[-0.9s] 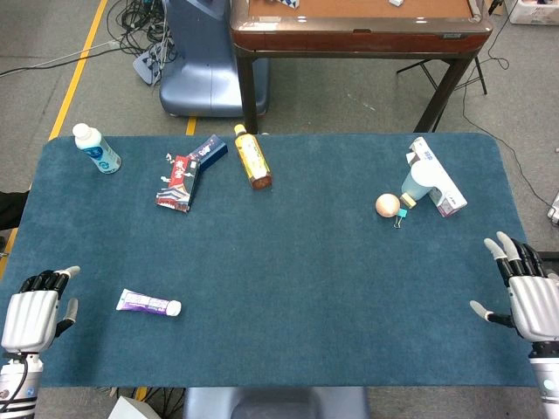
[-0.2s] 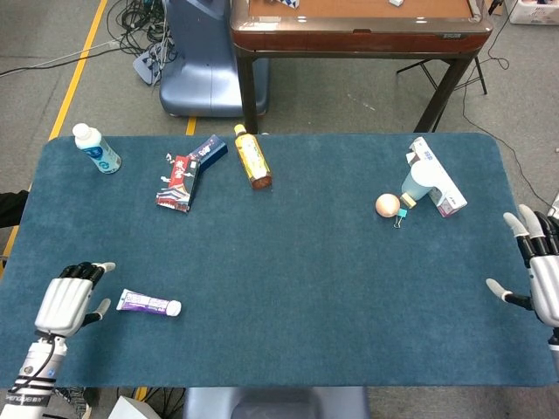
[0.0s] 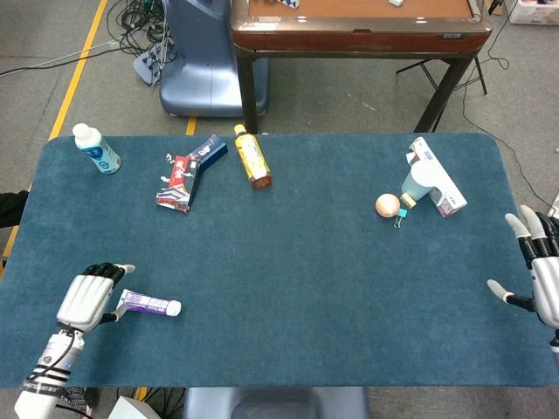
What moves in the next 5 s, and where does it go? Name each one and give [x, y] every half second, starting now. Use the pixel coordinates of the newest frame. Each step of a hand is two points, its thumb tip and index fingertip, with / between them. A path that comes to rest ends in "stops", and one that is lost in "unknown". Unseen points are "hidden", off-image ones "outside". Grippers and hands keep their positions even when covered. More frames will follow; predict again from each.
purple and white toothpaste tube: [148, 304] [148, 304] [148, 304] [148, 304] [153, 303] [168, 296] [197, 286] [224, 280] [237, 278] [237, 277] [234, 275]
left robot hand: [127, 305]/[133, 268] [138, 313]/[149, 281] [137, 317]/[148, 288] [139, 316]/[149, 290] [143, 312]/[149, 292] [158, 303]/[163, 287] [187, 293]/[192, 278] [213, 288]/[217, 272] [227, 285]/[231, 271] [227, 284]/[230, 270] [223, 282]/[227, 268]
right robot hand: [489, 282]/[507, 216] [499, 289]/[521, 223] [504, 293]/[528, 227] [508, 295]/[535, 229] [508, 295]/[535, 229] [478, 296]/[492, 228] [390, 305]/[379, 250] [314, 311]/[293, 265] [281, 312]/[261, 268] [279, 309]/[261, 267] [285, 308]/[268, 266]

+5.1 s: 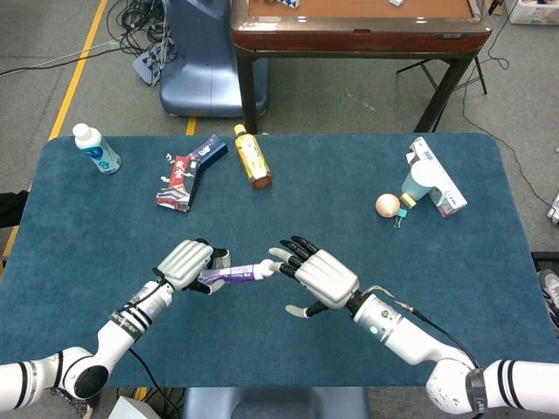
purple and white toothpaste tube: [233, 274] [234, 271] [238, 269] [244, 267] [245, 260] [244, 256] [242, 254] [240, 254] [240, 255] [234, 266] [220, 282]
left robot hand: [223, 281]/[226, 267] [223, 278]/[226, 264] [224, 278]/[228, 263] [230, 278]/[233, 260] [233, 271]/[236, 254] [235, 266]/[237, 250] [236, 264]/[237, 248] [236, 262]/[237, 247] [234, 263]/[235, 248] [228, 272]/[228, 258] [213, 285]/[217, 273]
right robot hand: [286, 308]/[270, 266] [285, 309]/[270, 268] [282, 306]/[265, 244] [259, 299]/[244, 230] [238, 287]/[228, 219] [229, 279]/[221, 213] [227, 273]/[222, 208] [229, 275]/[220, 209] [236, 282]/[224, 213] [274, 278]/[262, 205] [329, 273]/[323, 203]

